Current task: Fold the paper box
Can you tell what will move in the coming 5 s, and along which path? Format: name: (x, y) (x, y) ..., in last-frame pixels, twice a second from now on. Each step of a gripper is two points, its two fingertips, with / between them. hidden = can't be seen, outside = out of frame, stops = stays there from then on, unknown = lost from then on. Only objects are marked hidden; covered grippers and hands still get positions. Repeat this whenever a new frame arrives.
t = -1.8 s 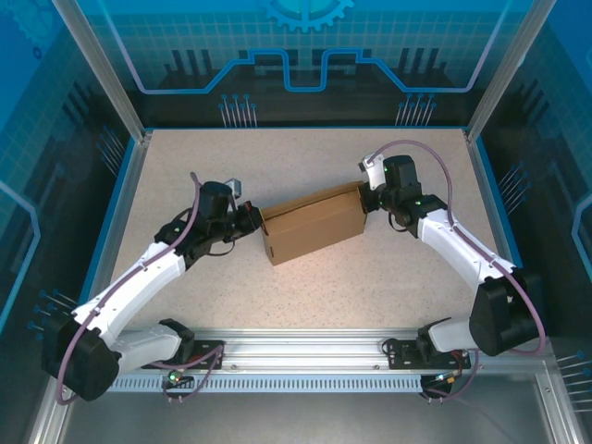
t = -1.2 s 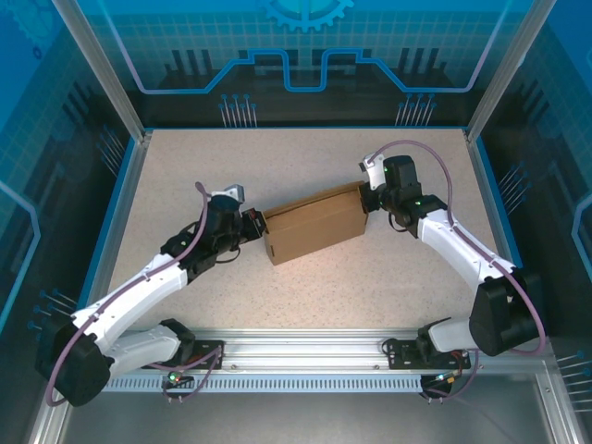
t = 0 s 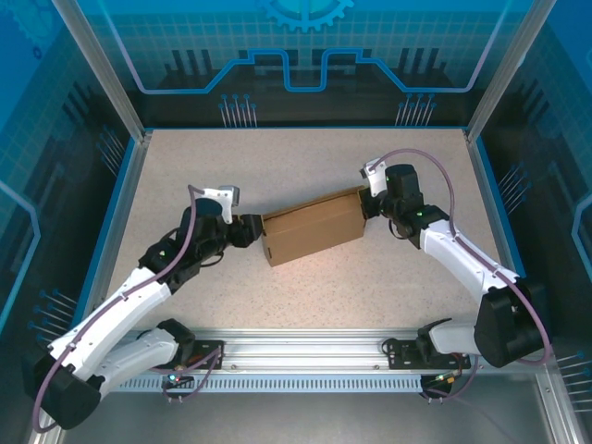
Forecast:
robot's left gripper: (243, 218)/(260, 218) (277, 191)/(293, 196) (296, 204)/(307, 209) (302, 214)/(311, 220) (305, 220)/(314, 227) (305, 220)/(314, 228) (305, 219)/(314, 228) (296, 208)/(311, 222) (303, 204)/(319, 224) (311, 212)/(319, 225) (309, 210)/(320, 225)
robot's right gripper: (363, 192)/(363, 191) (362, 192)/(362, 192) (362, 192)/(362, 192) (361, 194)/(363, 193) (360, 202)/(370, 197) (357, 183)/(371, 177) (356, 193)/(368, 190) (357, 196)/(366, 194) stops

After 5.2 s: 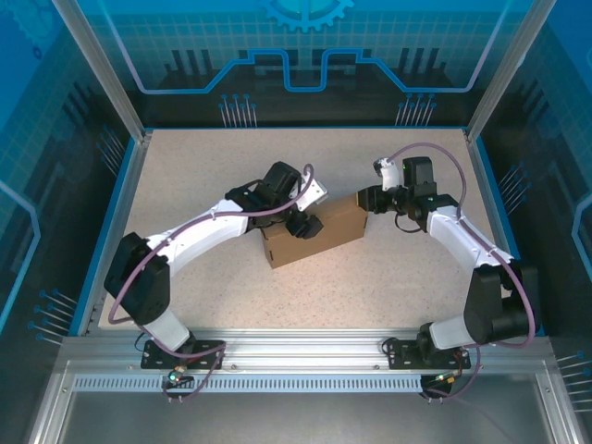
brown cardboard box: (314, 229) (314, 229) (315, 230) (315, 231) (315, 232) (315, 231) (314, 232) (311, 229) (307, 226) (292, 200) (284, 180)
robot's left gripper: (305, 208)/(319, 225) (269, 201)/(289, 212) (247, 220)/(268, 223) (250, 226)/(269, 229) (246, 218)/(272, 224) (282, 205)/(301, 221) (301, 214)/(313, 233) (306, 219)/(315, 235) (304, 219)/(311, 232) (284, 191)/(294, 205) (276, 170)/(286, 184)
robot's right gripper: (358, 197)/(366, 195) (358, 197)/(366, 195) (358, 197)/(366, 195) (358, 199)/(365, 197) (357, 197)/(364, 196) (357, 196)/(364, 195) (356, 195)/(363, 194) (356, 195)/(363, 194) (355, 196)/(367, 195) (365, 190)/(379, 187) (366, 192)/(380, 189)

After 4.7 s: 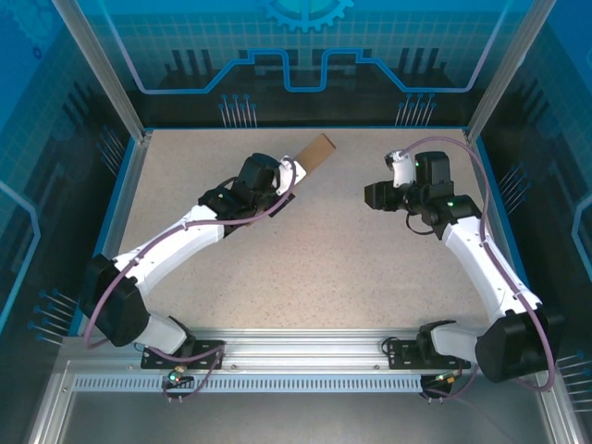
brown cardboard box: (282, 180) (285, 180) (289, 180) (291, 190) (292, 193) (292, 194) (292, 194) (292, 194) (292, 194) (291, 193) (289, 189)
robot's left gripper: (276, 177)/(287, 191) (278, 171)/(287, 184) (285, 176)/(293, 190) (291, 186)/(301, 206) (295, 193)/(305, 220) (297, 196)/(308, 223) (303, 198)/(314, 226) (288, 186)/(309, 211) (252, 163)/(279, 169) (259, 172)/(282, 171) (263, 175)/(283, 174)
robot's right gripper: (366, 191)/(380, 188) (366, 192)/(381, 190) (367, 195)/(381, 192) (365, 199)/(378, 196) (364, 199)/(378, 197) (364, 201)/(378, 199) (364, 201)/(377, 199) (353, 206)/(366, 204) (311, 217)/(318, 216) (308, 215)/(313, 214) (303, 208)/(307, 207)

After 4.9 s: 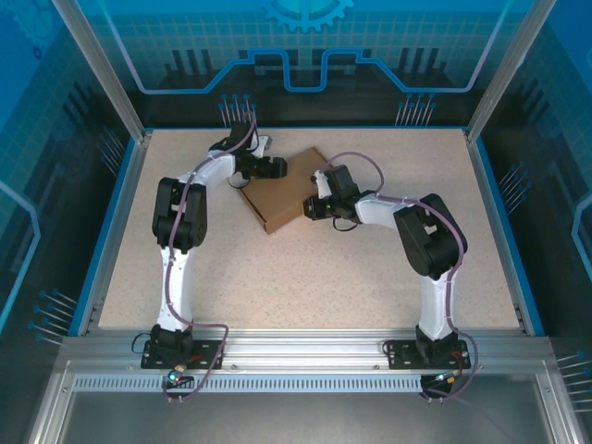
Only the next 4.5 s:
robot's left gripper: (263, 174)/(284, 173) (261, 175)/(282, 174) (258, 176)/(281, 175) (253, 172)/(279, 172) (222, 154)/(254, 155) (183, 209)/(217, 206) (183, 218)/(216, 215) (188, 209)/(220, 208) (194, 210)/(225, 210) (193, 210)/(224, 210)
robot's right gripper: (304, 209)/(308, 208) (302, 205)/(305, 205) (303, 206)/(307, 205) (321, 204)/(328, 202) (354, 186)/(382, 177) (406, 199)/(443, 198) (399, 213)/(433, 211) (386, 210)/(418, 206) (379, 211)/(410, 205) (380, 209)/(411, 203)

